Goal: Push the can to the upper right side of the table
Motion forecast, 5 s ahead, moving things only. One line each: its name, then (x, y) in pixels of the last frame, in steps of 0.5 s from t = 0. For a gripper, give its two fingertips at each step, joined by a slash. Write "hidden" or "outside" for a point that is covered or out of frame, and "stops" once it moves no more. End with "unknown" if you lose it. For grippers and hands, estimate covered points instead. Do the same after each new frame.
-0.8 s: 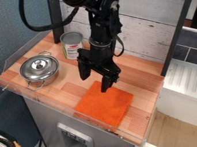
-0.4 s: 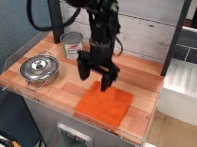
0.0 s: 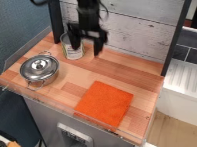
green bean can: (73, 46) (73, 46) (73, 46) (73, 46) (87, 47) (103, 48) (106, 48) (106, 48) (107, 48) (109, 48) (110, 48)
black robot gripper: (75, 49)/(96, 56) (54, 36)/(75, 41) (35, 32)/(57, 34) (28, 41)/(49, 41) (50, 49)/(70, 50) (78, 59)/(99, 61) (74, 55)/(95, 57) (61, 50)/(82, 53) (64, 49)/(84, 51) (70, 48)/(89, 50) (74, 48)/(92, 49)

